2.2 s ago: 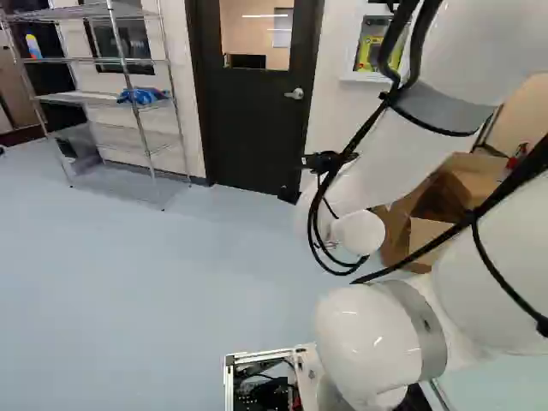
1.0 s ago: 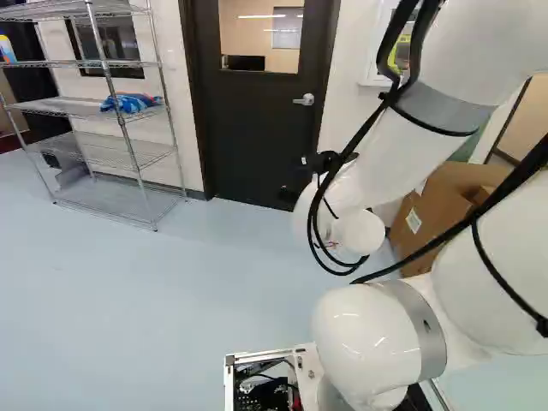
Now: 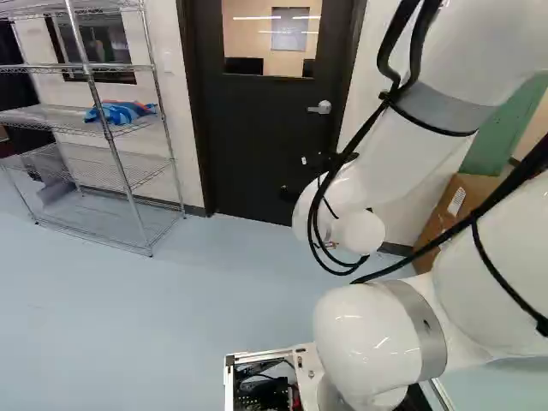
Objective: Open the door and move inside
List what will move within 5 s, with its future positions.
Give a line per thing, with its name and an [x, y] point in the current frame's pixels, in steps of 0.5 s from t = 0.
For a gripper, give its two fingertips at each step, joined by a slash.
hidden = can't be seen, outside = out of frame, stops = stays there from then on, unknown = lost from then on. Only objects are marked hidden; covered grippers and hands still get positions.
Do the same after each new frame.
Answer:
dark door with window: [268, 110] [274, 114] [269, 119] [245, 123] [226, 128] stops
robot's right gripper: [284, 186]/[321, 184] [284, 186]/[321, 184] [284, 186]/[321, 184] [284, 186]/[321, 184] [284, 186]/[321, 184] [284, 186]/[321, 184] [283, 179]/[320, 178] [282, 166]/[318, 164] [281, 152]/[317, 151] [279, 139]/[315, 139] [277, 126]/[312, 125]

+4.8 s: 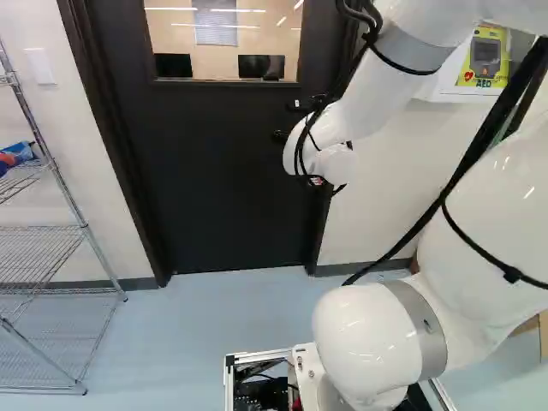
robot's right gripper: [278, 131]/[313, 131] [275, 118]/[309, 118] [269, 112]/[302, 112] [268, 118]/[299, 118] [267, 127]/[298, 127] [267, 136]/[297, 135] [267, 144]/[297, 143] [267, 148]/[297, 147] [270, 148]/[301, 147] [273, 140]/[305, 139] [274, 131]/[306, 131]

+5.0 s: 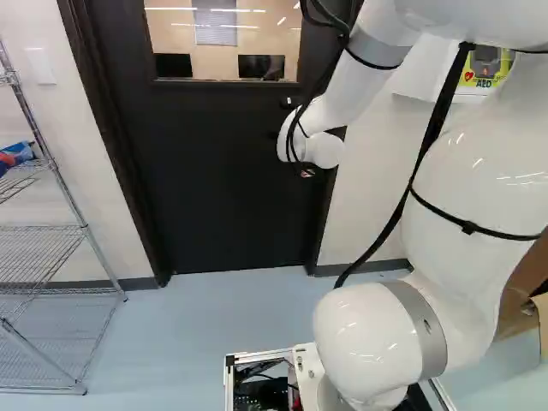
robot's right gripper: [274, 131]/[306, 131] [274, 121]/[307, 121] [276, 112]/[310, 112] [281, 109]/[314, 110] [280, 116]/[312, 117] [279, 125]/[310, 126] [279, 133]/[309, 134] [279, 136]/[309, 137] [281, 141]/[309, 144] [281, 130]/[309, 137] [276, 127]/[302, 133]

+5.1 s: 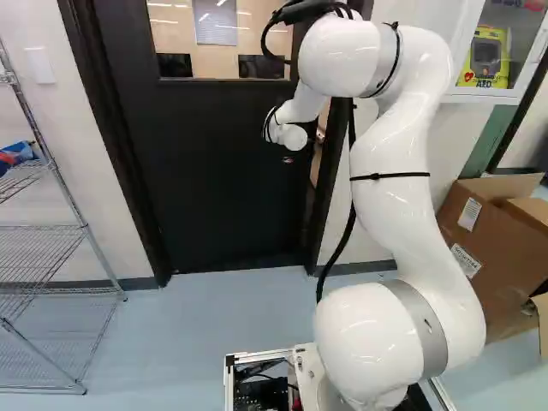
dark door with window: [223, 125] [221, 123] [221, 123] [221, 123] [220, 123] [218, 122] [217, 121] [214, 120] stops
robot's right gripper: [275, 127]/[301, 133] [270, 124]/[295, 130] [270, 125]/[296, 131] [263, 129]/[290, 131] [245, 130]/[271, 127] [237, 128]/[262, 125] [230, 126]/[255, 122] [231, 127]/[256, 124] [233, 130]/[259, 126] [235, 133]/[262, 129] [238, 136]/[267, 132]

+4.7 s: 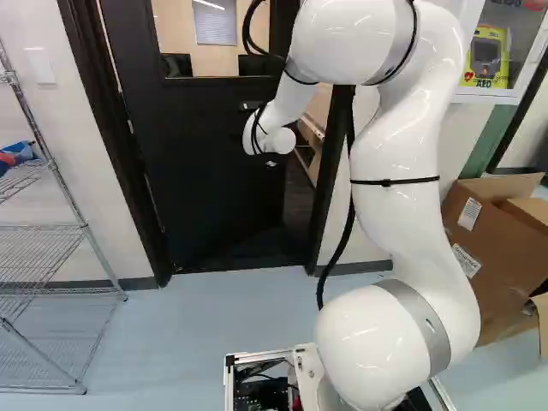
dark door with window: [211, 119] [211, 119] [211, 119] [211, 119] [211, 119] [211, 119] [211, 119] [211, 119] [212, 119] [216, 120] [231, 123]
robot's right gripper: [236, 134]/[263, 130] [241, 138]/[270, 134] [248, 141]/[278, 138] [257, 144]/[289, 142] [268, 147]/[301, 146] [280, 151]/[314, 151] [288, 156]/[324, 155] stops

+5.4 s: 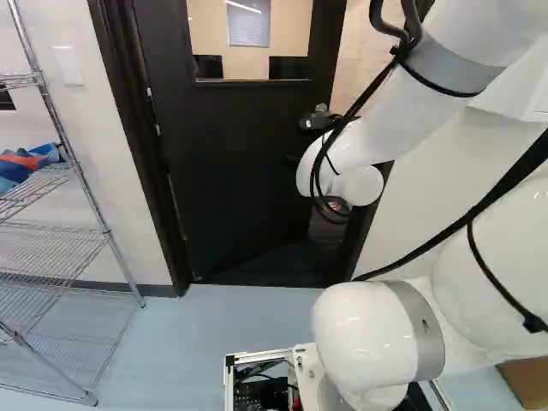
dark door with window: [243, 125] [245, 129] [247, 134] [250, 139] [252, 141] [252, 141] [252, 141] [251, 141] [248, 140] [242, 139] [236, 137]
robot's right gripper: [289, 156]/[326, 155] [289, 156]/[326, 155] [289, 156]/[326, 155] [289, 156]/[326, 155] [289, 156]/[326, 155] [289, 156]/[326, 155] [285, 153]/[321, 152] [280, 149]/[314, 150] [274, 145]/[308, 148] [267, 143]/[299, 145] [257, 141]/[289, 142]

